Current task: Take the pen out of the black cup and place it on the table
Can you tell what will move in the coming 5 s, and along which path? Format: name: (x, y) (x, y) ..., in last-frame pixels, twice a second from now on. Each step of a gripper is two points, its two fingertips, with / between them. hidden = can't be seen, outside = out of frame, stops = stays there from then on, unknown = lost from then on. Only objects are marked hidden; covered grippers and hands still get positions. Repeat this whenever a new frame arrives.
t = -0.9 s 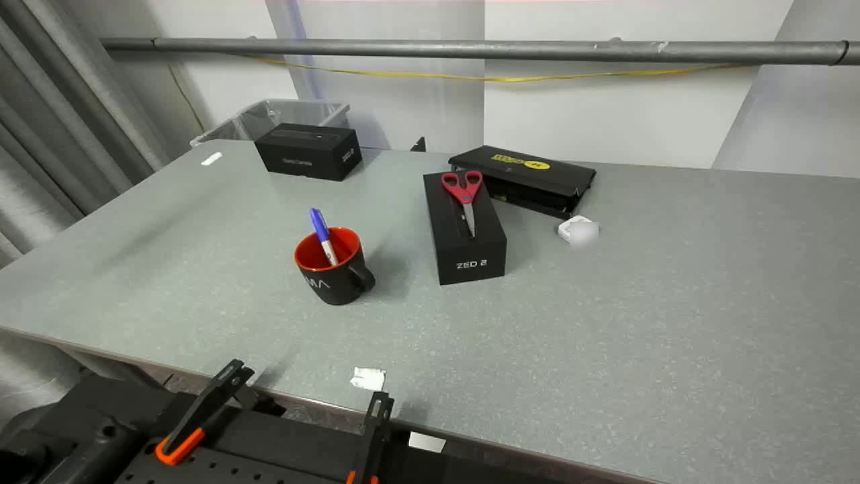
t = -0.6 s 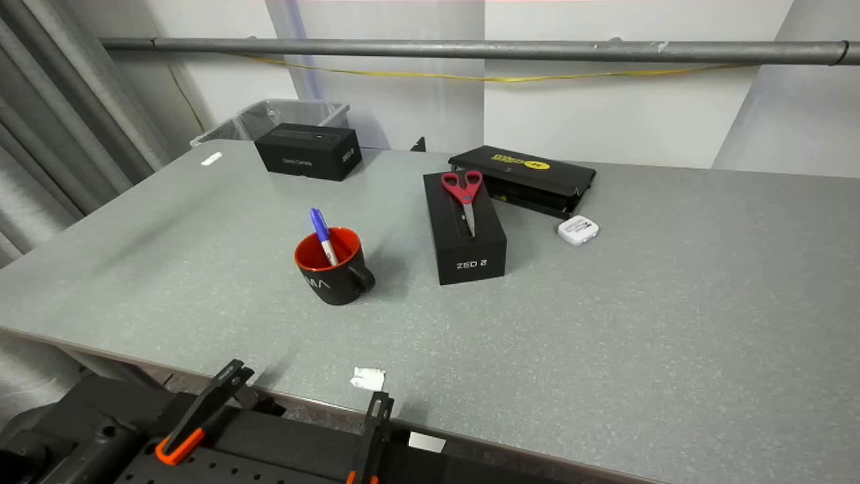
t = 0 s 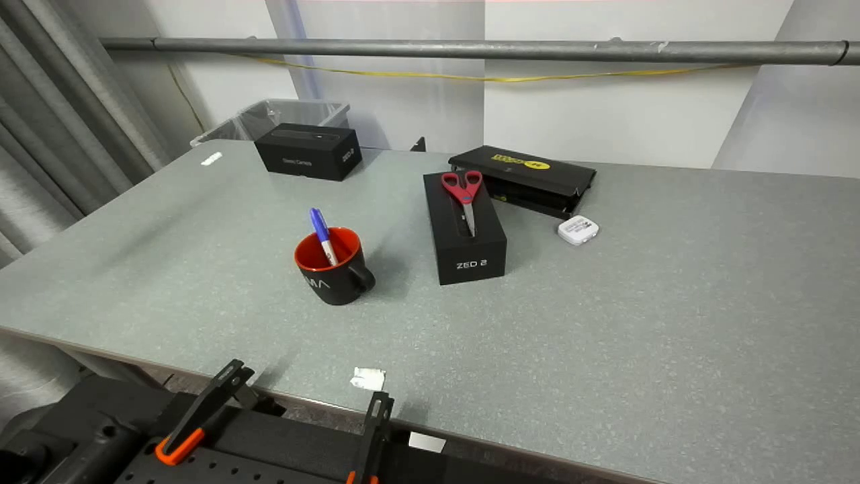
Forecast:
white pen with blue cap: (328, 250) (328, 250) (328, 250) (328, 250) (328, 250) (328, 250) (328, 250) (327, 250) (317, 251) (299, 221) (286, 203)
gripper: outside (236, 74)/(166, 89) (241, 80)/(171, 95) (319, 156)/(259, 169) (336, 182)/(278, 193) (340, 197)/(281, 207) (345, 215)/(289, 224) (333, 223)/(291, 231) (319, 224)/(310, 226) (313, 206)/(304, 208) (261, 125)/(250, 129)

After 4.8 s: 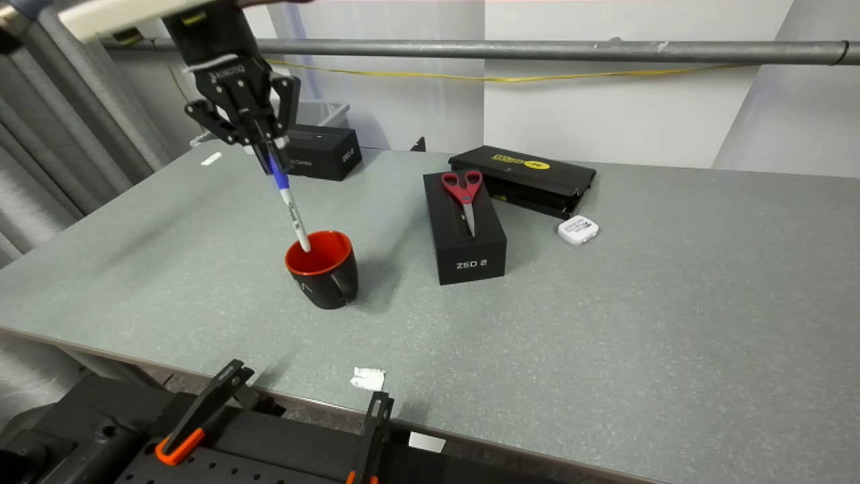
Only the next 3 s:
white pen with blue cap: (289, 203) (281, 204) (274, 206) (296, 212) (320, 223) (323, 232) (326, 233)
gripper: (285, 165)/(275, 167) (250, 108)/(239, 111) (274, 175)/(264, 176) (300, 198)/(292, 197) (333, 205)/(326, 204) (345, 206)/(316, 203) (350, 199)/(306, 195)

